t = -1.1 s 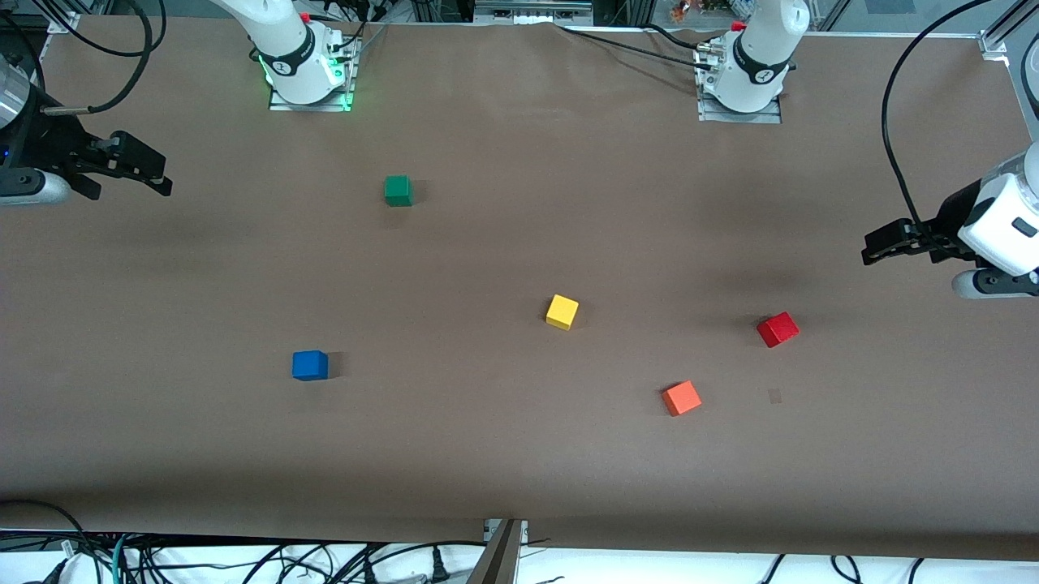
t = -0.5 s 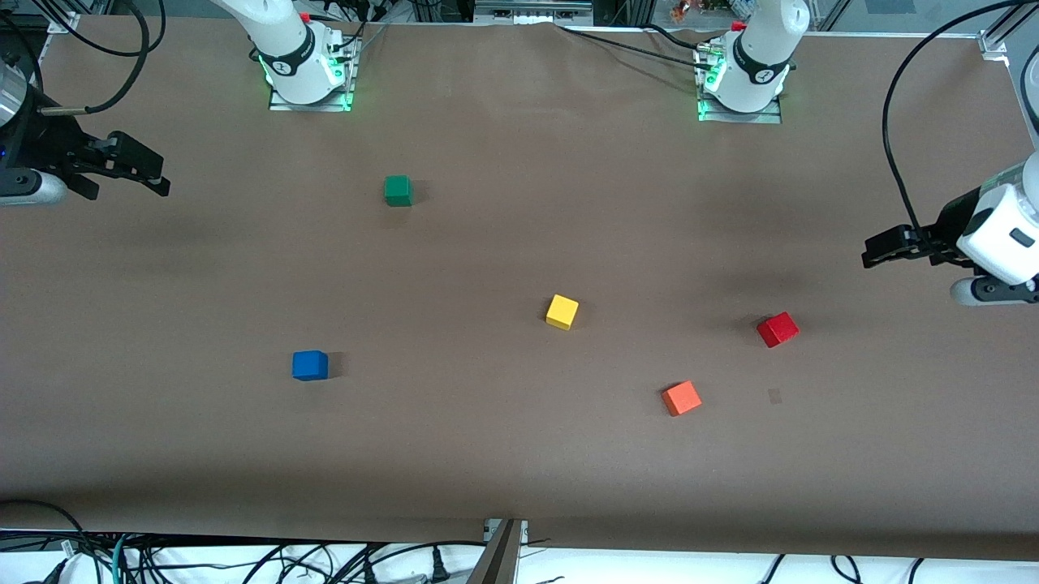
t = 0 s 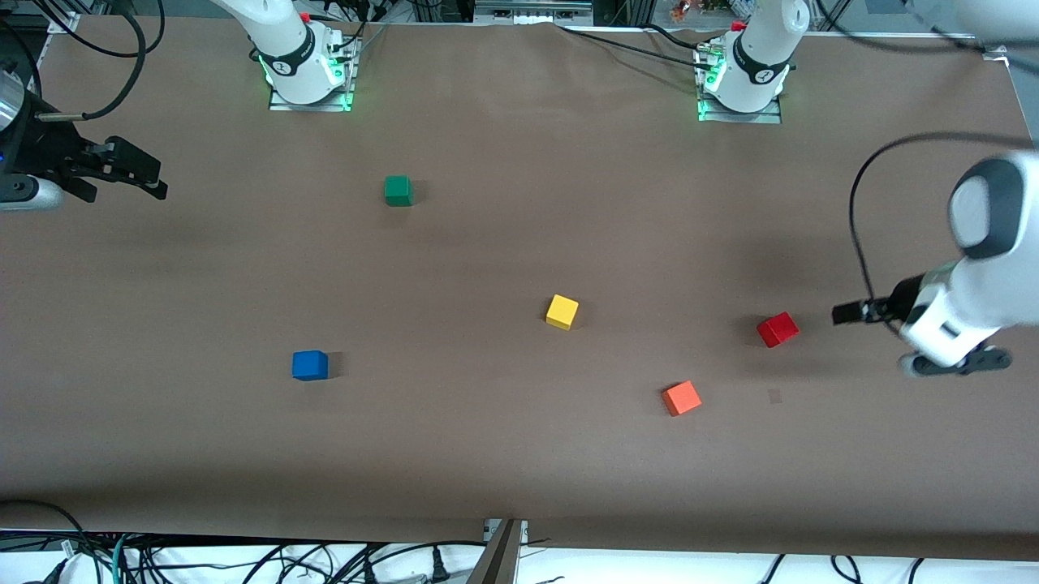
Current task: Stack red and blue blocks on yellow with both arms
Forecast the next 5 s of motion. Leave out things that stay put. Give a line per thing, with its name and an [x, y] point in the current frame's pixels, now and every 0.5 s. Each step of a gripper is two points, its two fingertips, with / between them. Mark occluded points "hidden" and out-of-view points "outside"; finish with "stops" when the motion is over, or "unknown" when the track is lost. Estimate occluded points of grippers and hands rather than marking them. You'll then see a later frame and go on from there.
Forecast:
red block: [778, 329] [778, 329] [778, 329] [777, 330] [770, 336] [763, 343] hidden hidden hidden [567, 300] [565, 303]
robot's left gripper: [835, 318]/[888, 313] [812, 349]/[856, 337] [792, 348]/[831, 332] [774, 341]/[810, 324] [760, 331]/[790, 318] [753, 338]/[775, 330] [667, 337]/[693, 336] [572, 306]/[599, 311] [557, 294]/[582, 301] [552, 294]/[577, 302] [549, 295]/[584, 305]
robot's right gripper: [97, 196]/[162, 194] [97, 197]/[162, 195] [119, 215]/[182, 208] [167, 272]/[224, 266] [249, 357]/[298, 351] [274, 373]/[317, 369] [274, 373]/[317, 370] [282, 372]/[318, 369] [287, 375]/[314, 373] [288, 369]/[314, 367] [286, 361]/[314, 357]

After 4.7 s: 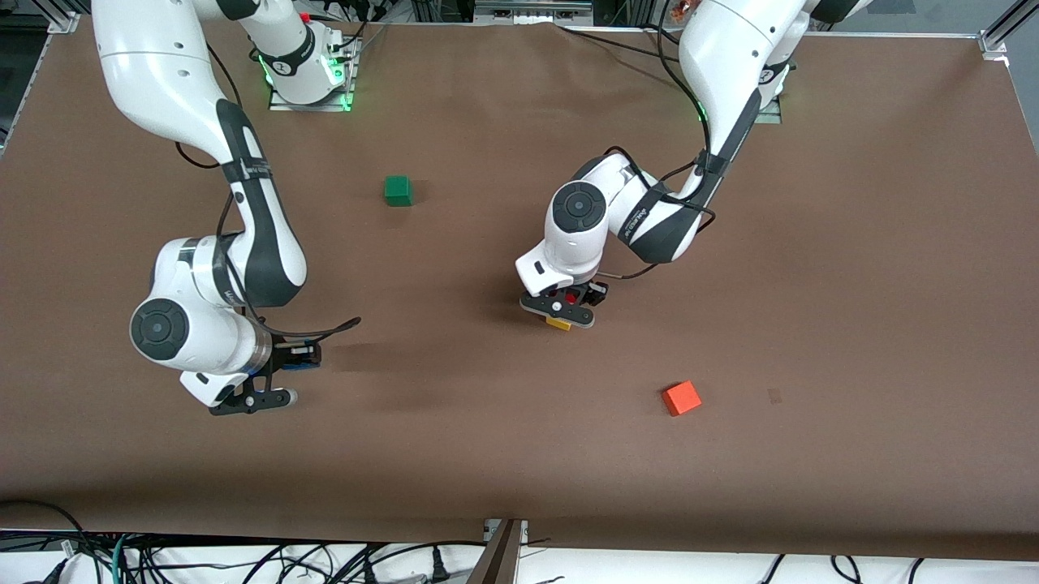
blue block: [299, 355] [314, 348] [386, 331] hidden hidden hidden hidden [565, 294] stops
robot's left gripper: [552, 294]/[577, 302] [557, 297]/[604, 308] [687, 343]/[748, 341] [819, 335]/[882, 319] [879, 318]/[945, 307] [905, 284]/[968, 283] [881, 255]/[944, 255] [881, 258]/[943, 258] stops
robot's right gripper: [285, 364]/[312, 361] [297, 361]/[325, 357] [375, 341]/[403, 342] [504, 300]/[533, 301] [544, 294]/[572, 294] [547, 297]/[575, 296] [546, 301]/[574, 300] [548, 303]/[576, 301] [549, 304]/[581, 302] [538, 304]/[585, 302] [467, 300]/[521, 308]

